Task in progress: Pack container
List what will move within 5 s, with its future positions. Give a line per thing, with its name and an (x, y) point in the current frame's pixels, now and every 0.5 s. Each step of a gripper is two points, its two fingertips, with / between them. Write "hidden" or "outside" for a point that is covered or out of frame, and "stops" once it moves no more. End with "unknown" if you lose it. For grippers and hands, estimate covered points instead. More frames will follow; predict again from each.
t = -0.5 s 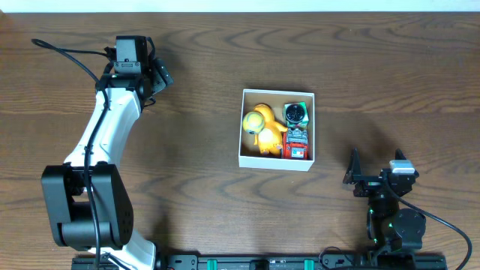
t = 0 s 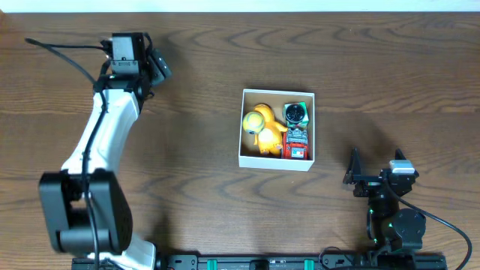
robot's left gripper: (125, 80)/(156, 62) (85, 79)/(123, 53) (66, 134)/(107, 110) (93, 141)/(127, 125) (102, 146)/(136, 132) (101, 149)/(136, 137) (108, 155)/(142, 142) (111, 158)/(147, 146) (115, 157)/(154, 149) stops

